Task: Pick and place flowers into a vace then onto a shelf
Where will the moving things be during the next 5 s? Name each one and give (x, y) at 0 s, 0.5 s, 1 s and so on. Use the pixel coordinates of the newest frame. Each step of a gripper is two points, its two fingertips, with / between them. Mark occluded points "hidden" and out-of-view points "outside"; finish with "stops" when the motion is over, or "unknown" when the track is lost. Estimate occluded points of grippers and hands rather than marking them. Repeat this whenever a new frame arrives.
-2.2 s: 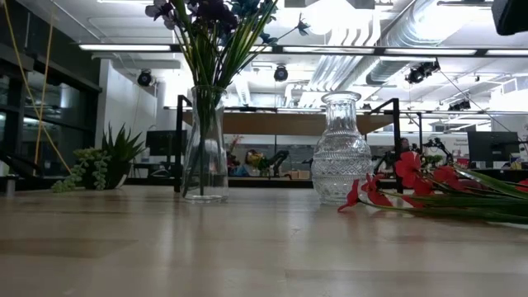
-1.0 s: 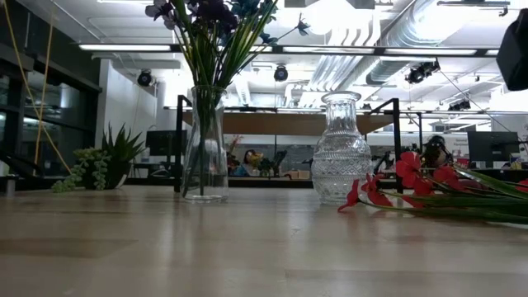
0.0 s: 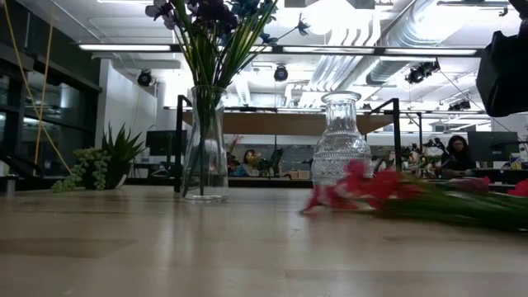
red flower bunch with green leaves: (441, 200) (408, 205) (408, 204) (407, 202) (406, 200) (406, 200) (406, 200) (403, 200) (399, 203) (378, 167) (342, 68)

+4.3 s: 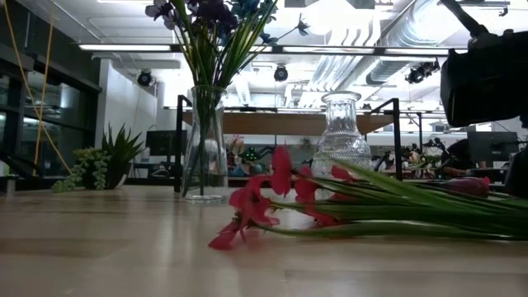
red flower bunch with green leaves: (392, 206) (356, 107) (320, 8) hidden hidden hidden hidden hidden hidden hidden hidden

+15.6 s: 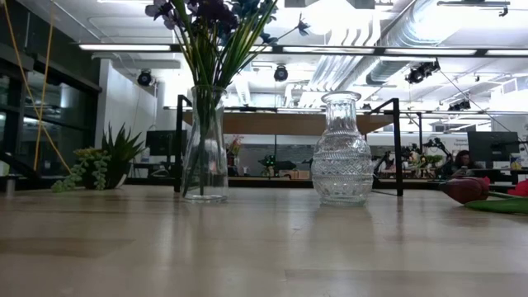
red flower bunch with green leaves: hidden hidden hidden hidden hidden (389, 10) (383, 13) (375, 17) (370, 22) (374, 27) (375, 20)
robot's left gripper: outside outside outside outside outside outside outside (380, 7)/(386, 7) (373, 26)/(379, 26) (376, 50)/(382, 51) (383, 6)/(389, 5)

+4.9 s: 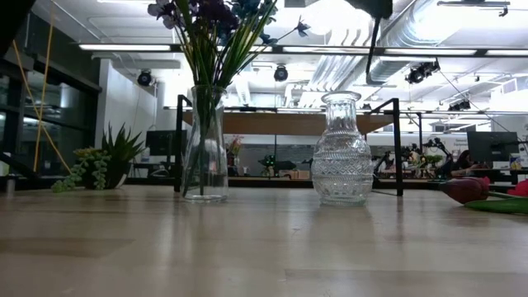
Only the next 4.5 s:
red flower bunch with green leaves: (377, 21) (365, 20) (369, 21) (363, 24) (365, 25) (370, 26) (372, 28) (378, 36) (382, 38) (374, 39)
patterned glass vase: (342, 153) (342, 153) (342, 153) (343, 153) (346, 152) (350, 152) (354, 152) (356, 152) stops
robot's left gripper: (382, 25)/(388, 24) (368, 25)/(374, 25) (371, 34)/(378, 33) (363, 45)/(369, 45) (364, 47)/(370, 47) (370, 60)/(376, 60) (369, 69)/(375, 69) (363, 70)/(382, 68) (365, 71)/(385, 69) (357, 66)/(376, 65)

